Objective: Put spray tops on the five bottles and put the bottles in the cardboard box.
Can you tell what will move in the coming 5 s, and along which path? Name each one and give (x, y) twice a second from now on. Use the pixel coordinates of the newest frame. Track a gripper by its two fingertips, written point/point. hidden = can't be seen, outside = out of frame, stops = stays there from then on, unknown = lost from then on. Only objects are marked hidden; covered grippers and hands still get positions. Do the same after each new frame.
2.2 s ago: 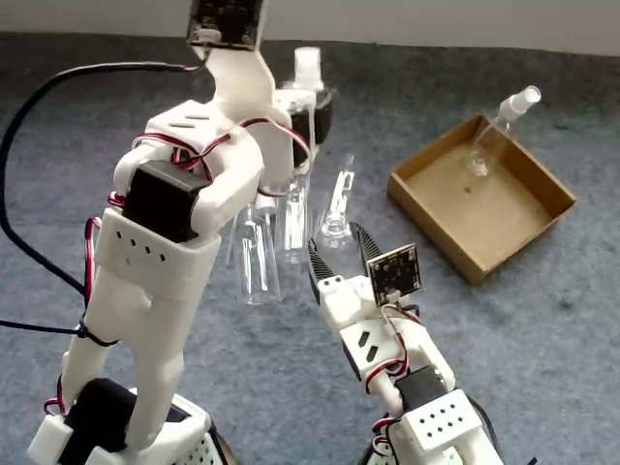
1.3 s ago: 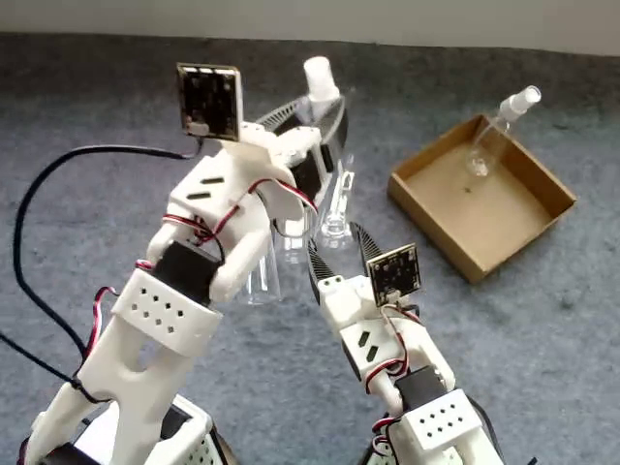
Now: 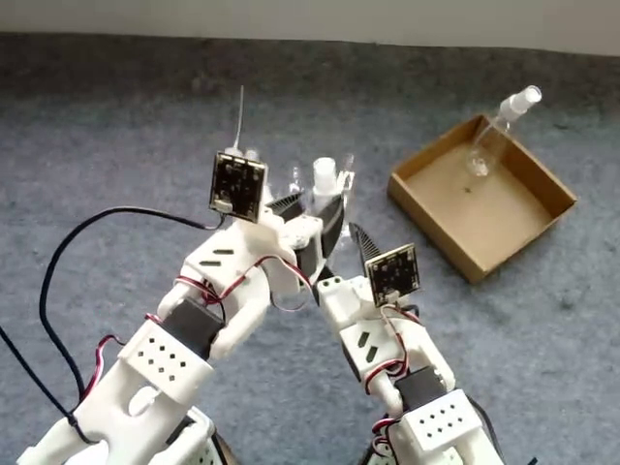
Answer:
white spray top: (325, 191) (329, 202) (332, 211) (333, 212) (340, 218) (341, 219) (339, 221) (339, 222) (338, 231) (338, 233) (341, 228)
left gripper: (309, 191)/(342, 195) (313, 201)/(346, 208) (317, 209)/(349, 218) (318, 210)/(349, 219) (326, 214)/(356, 226) (327, 215)/(356, 227) (326, 216)/(355, 229) (328, 217)/(355, 230) (327, 224)/(351, 238) (320, 228)/(342, 241) (310, 228)/(333, 240)

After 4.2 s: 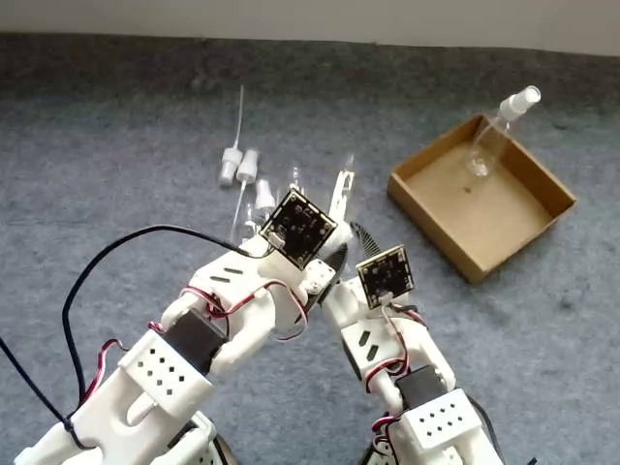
white spray top: (337, 236) (339, 231) (342, 226) (344, 221) (363, 217) (377, 210) (367, 202) (334, 197) (321, 218) (371, 227) (415, 211)
clear plastic bottle: (338, 258) (338, 256) (339, 254) (339, 253) (354, 249) (365, 244) (355, 237) (321, 230) (291, 226) (331, 212) (382, 197)
left gripper: (325, 229)/(348, 242) (316, 228)/(339, 241) (306, 227)/(330, 239) (296, 227)/(321, 237) (300, 262)/(317, 271) (306, 284)/(318, 290) (309, 283)/(320, 288) (304, 278)/(316, 283) (290, 259)/(304, 263) (279, 243)/(294, 247) (280, 243)/(294, 246)
right gripper: (313, 243)/(353, 222) (314, 243)/(354, 222) (314, 242)/(355, 221) (315, 242)/(356, 221) (329, 234)/(376, 221) (339, 225)/(389, 219) (326, 219)/(380, 212) (288, 218)/(350, 205) (268, 226)/(323, 205) (321, 213)/(369, 198) (386, 186)/(434, 182)

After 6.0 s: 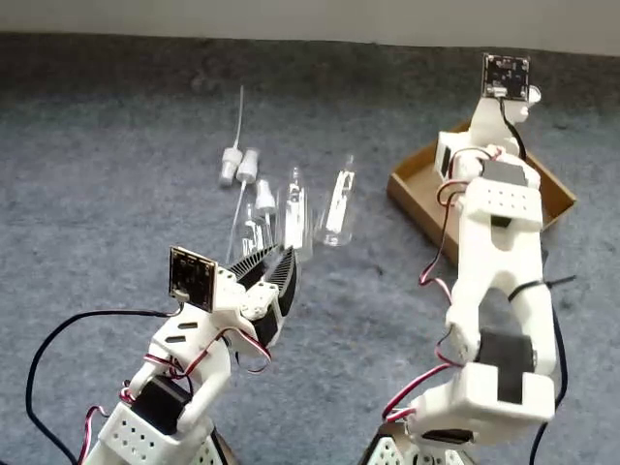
left gripper: (279, 243)/(294, 246) (279, 243)/(294, 246) (279, 243)/(294, 246) (279, 243)/(294, 246) (279, 243)/(294, 246) (279, 243)/(294, 246) (279, 243)/(294, 246) (279, 243)/(294, 246) (279, 243)/(294, 246) (272, 240)/(287, 243) (264, 235)/(276, 238)
right gripper: (455, 158)/(494, 160) (448, 161)/(485, 163) (446, 162)/(484, 162) (445, 163)/(482, 162) (433, 164)/(471, 161) (427, 165)/(464, 161) (424, 172)/(462, 168) (419, 180)/(461, 174) (420, 178)/(466, 173) (426, 182)/(473, 178) (404, 170)/(453, 165)

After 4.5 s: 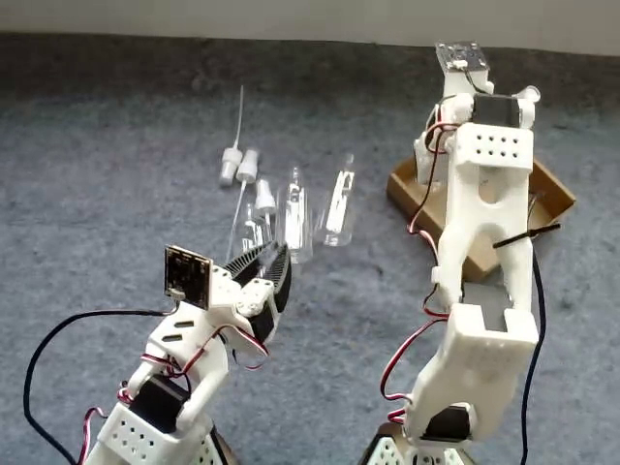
clear plastic bottle: (339, 202) (339, 202) (339, 202) (339, 202) (338, 202) (351, 209) (361, 217) (379, 197) (388, 213) (381, 273) (378, 303)
left gripper: (272, 240)/(287, 243) (264, 235)/(276, 238) stops
right gripper: (426, 182)/(473, 178) (404, 170)/(453, 165) (363, 177)/(411, 171) (326, 188)/(371, 183) (315, 200)/(358, 199) (327, 217)/(367, 216) (343, 227)/(380, 224) (362, 209)/(401, 205) (372, 229)/(410, 220) (368, 294)/(403, 279) (367, 327)/(400, 310)

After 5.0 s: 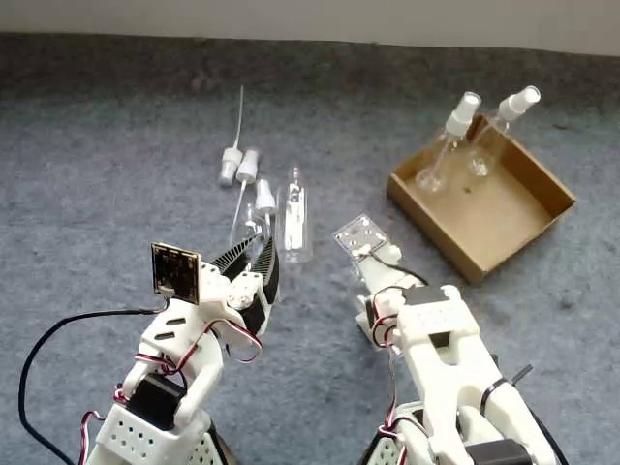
clear plastic bottle: (378, 303) (376, 306) (382, 310) (383, 313) (382, 314) (382, 314) (387, 315) (398, 267) hidden (390, 282) (389, 277)
left gripper: (261, 232)/(272, 235) (261, 232)/(272, 235) (261, 232)/(272, 235) (261, 232)/(272, 235) (261, 232)/(272, 235) (261, 232)/(272, 235) (261, 232)/(273, 236) (259, 242)/(271, 247) (243, 261)/(257, 266) (206, 241)/(221, 246) (219, 211)/(238, 216)
right gripper: (367, 327)/(400, 310) (364, 330)/(400, 311) (367, 325)/(403, 307) (365, 322)/(401, 304) (360, 321)/(396, 301) (360, 318)/(394, 299) (365, 304)/(398, 289) (375, 276)/(418, 265) (365, 288)/(409, 279) (363, 279)/(408, 272) (360, 273)/(405, 266)

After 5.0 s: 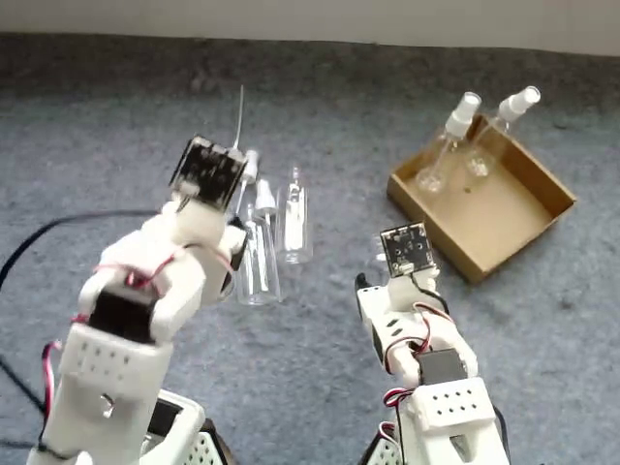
white spray top: (267, 218) (267, 218) (267, 218) (267, 218) (267, 218) (267, 218) (266, 221) (263, 225) (272, 219) (283, 196) (289, 170)
clear plastic bottle: (294, 217) (294, 217) (294, 217) (294, 217) (294, 217) (298, 217) (300, 218) (302, 218) (307, 219) (304, 218) (294, 216)
clear plastic bottle: (257, 257) (257, 257) (257, 257) (257, 257) (257, 257) (257, 257) (255, 258) (235, 262) stops
left gripper: (219, 211)/(238, 216) (236, 187)/(261, 193) (246, 185)/(275, 193) (243, 186)/(272, 192) (245, 184)/(273, 190) (247, 196)/(276, 204) (247, 206)/(277, 214) (252, 208)/(277, 216) (265, 200)/(288, 207) (278, 178)/(300, 185) (284, 155)/(304, 163)

